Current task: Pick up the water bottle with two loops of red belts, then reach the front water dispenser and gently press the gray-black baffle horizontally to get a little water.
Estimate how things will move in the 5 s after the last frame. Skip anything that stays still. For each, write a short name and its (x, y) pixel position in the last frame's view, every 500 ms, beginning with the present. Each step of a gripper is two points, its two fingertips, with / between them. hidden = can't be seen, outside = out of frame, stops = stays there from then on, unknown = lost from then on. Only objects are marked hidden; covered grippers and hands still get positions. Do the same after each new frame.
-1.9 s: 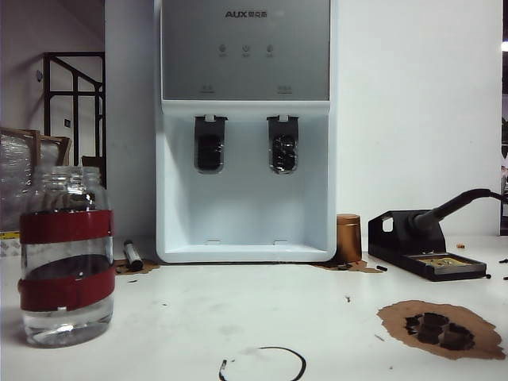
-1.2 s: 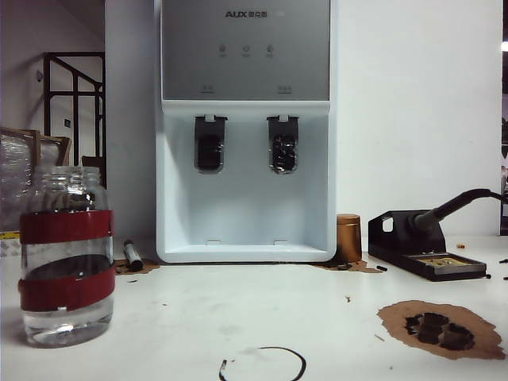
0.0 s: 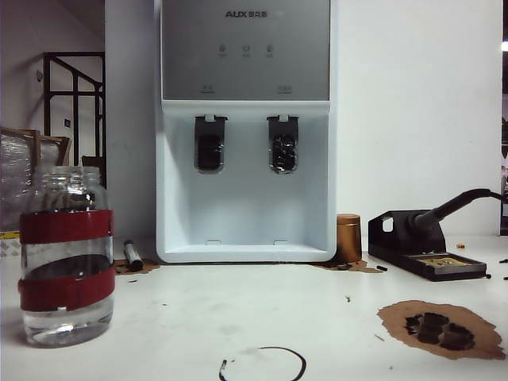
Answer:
robot's right gripper: outside outside outside outside outside (485, 57)/outside (391, 119)/(416, 140) (242, 150)/(281, 174) (197, 124)/(235, 157) (106, 171)/(162, 201) (82, 193)/(161, 219)

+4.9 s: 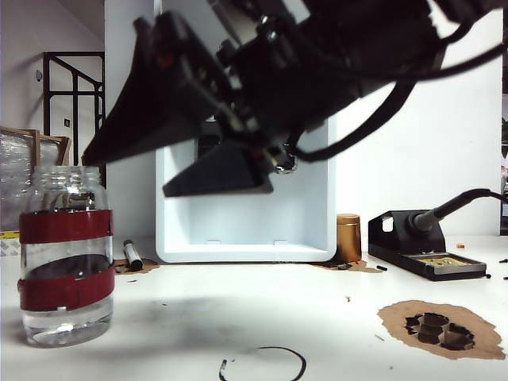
clear water bottle with two red bands: (67, 256) (67, 256) (67, 256) (51, 254) (41, 251) (42, 249) (57, 242) (102, 224) (150, 203) (184, 183) (197, 187)
robot's right gripper: (85, 159)/(162, 193) (54, 222)/(135, 241) (38, 252)/(121, 268) outside/(81, 279) outside/(53, 288) outside/(50, 288) (9, 281)/(71, 279) (46, 257)/(104, 250) (114, 223)/(160, 221) (162, 207)/(201, 206) (173, 201)/(211, 201)

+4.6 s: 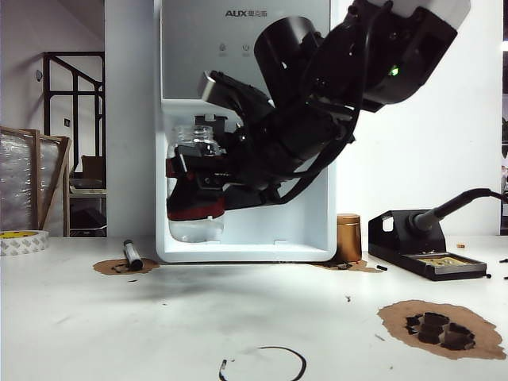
clear water bottle with two red bands: (195, 185) (198, 187) (198, 188) (200, 186) (206, 181) (203, 161) (199, 176) (212, 188) (217, 189) (211, 182) (207, 179)
robot's right gripper: (171, 207)/(209, 207) (175, 208)/(213, 208) (176, 212)/(215, 212) (175, 212)/(214, 212) (174, 206)/(212, 206) (182, 178)/(217, 180) (179, 199)/(214, 199) (191, 212)/(225, 211) (201, 210)/(233, 210) (192, 198)/(224, 198) (192, 198)/(224, 198)

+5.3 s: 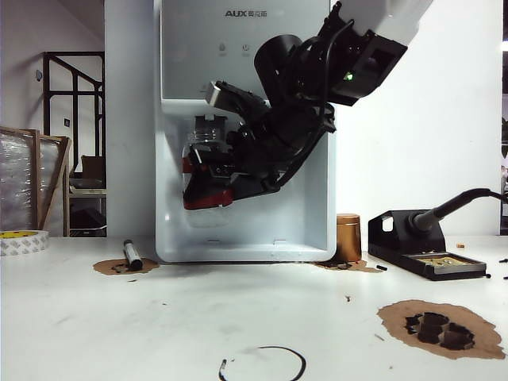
clear water bottle with two red bands: (207, 179) (208, 179) (202, 175) (181, 165) (155, 146) (155, 137) (138, 155) (121, 185) (119, 214) (116, 227) (114, 233)
robot's right gripper: (192, 199)/(224, 199) (193, 199)/(224, 199) (180, 186)/(214, 187) (154, 184)/(191, 189) (132, 160)/(172, 168) (130, 166)/(172, 174) (108, 176)/(152, 184) (92, 217)/(139, 222) (85, 241)/(133, 245) (84, 254)/(133, 257) (81, 263)/(129, 265)

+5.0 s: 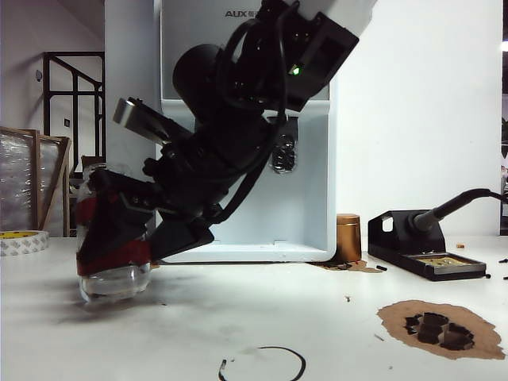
robot's right gripper: (80, 264)/(129, 266) (74, 266)/(122, 268) (74, 268)/(123, 270) (82, 300)/(149, 297) (84, 304)/(153, 300) (137, 280)/(199, 274) (169, 258)/(225, 253) (223, 188)/(263, 189) (308, 107)/(321, 109) (401, 29)/(402, 30) (494, 27)/(494, 27)

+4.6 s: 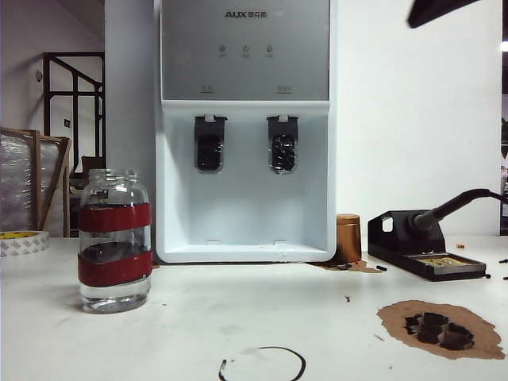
robot's right gripper: (417, 24)/(417, 24) outside outside outside outside outside outside outside outside outside outside

